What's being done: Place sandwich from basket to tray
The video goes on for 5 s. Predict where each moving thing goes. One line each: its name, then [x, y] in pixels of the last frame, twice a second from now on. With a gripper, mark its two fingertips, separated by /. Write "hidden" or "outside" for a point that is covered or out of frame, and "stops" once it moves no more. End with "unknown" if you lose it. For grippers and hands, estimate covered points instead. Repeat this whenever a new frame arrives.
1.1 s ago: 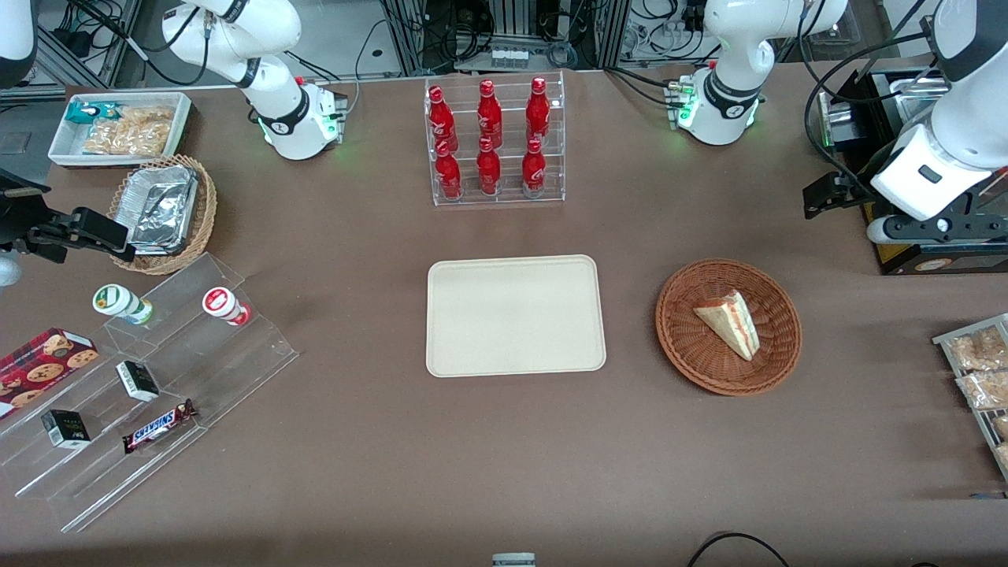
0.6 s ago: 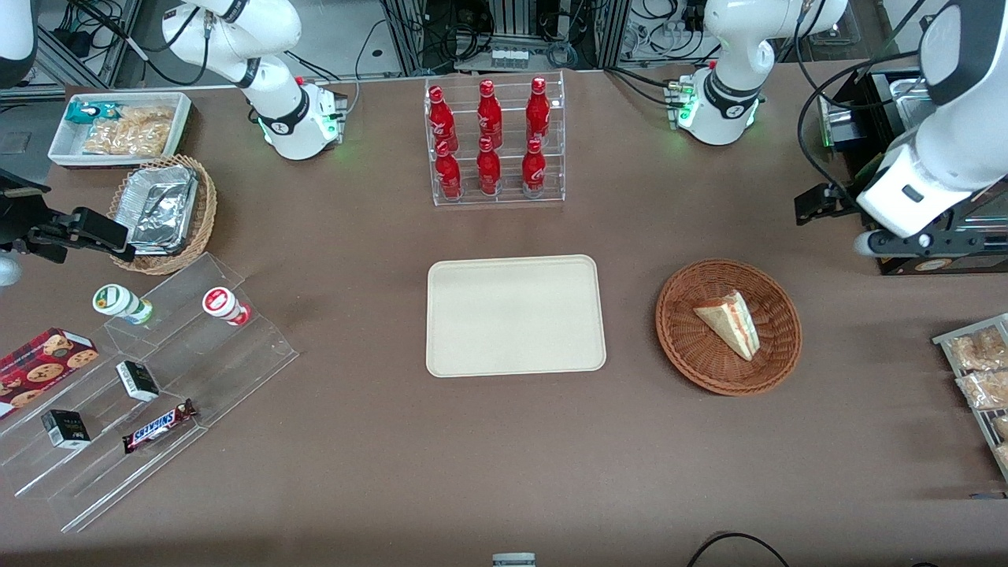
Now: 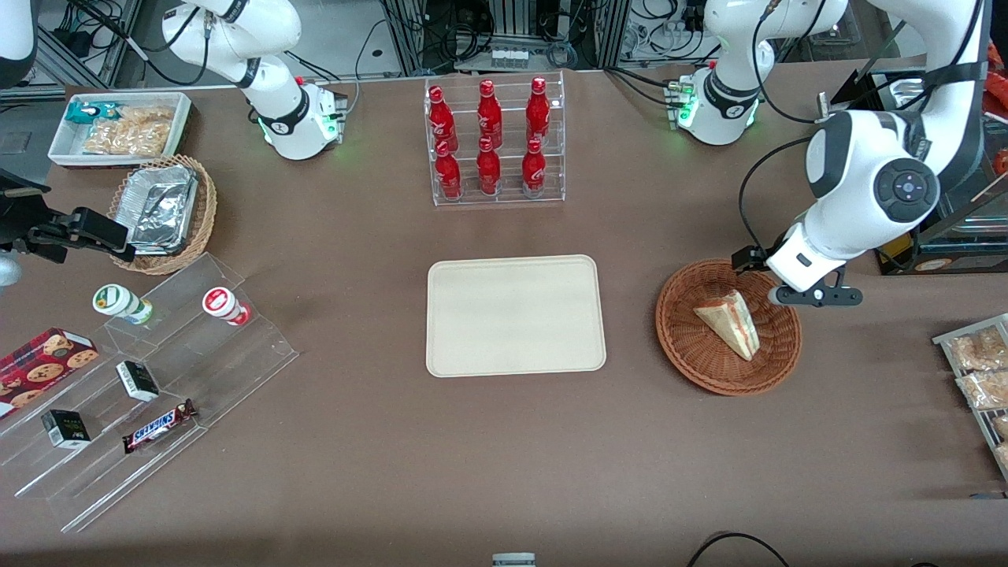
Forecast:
triangular sandwich: [729, 323] [729, 323] [729, 323] [718, 323] [664, 323] [609, 324] [554, 324] [517, 322] stops
right gripper: [767, 293]/[795, 296] [768, 298]/[797, 293] [754, 312]/[781, 305] [730, 323]/[755, 316] [668, 325]/[692, 321] [606, 327]/[628, 325] [545, 329]/[565, 329] [505, 325]/[526, 325] [499, 323]/[524, 321] [554, 330]/[584, 326] [663, 347]/[693, 343]

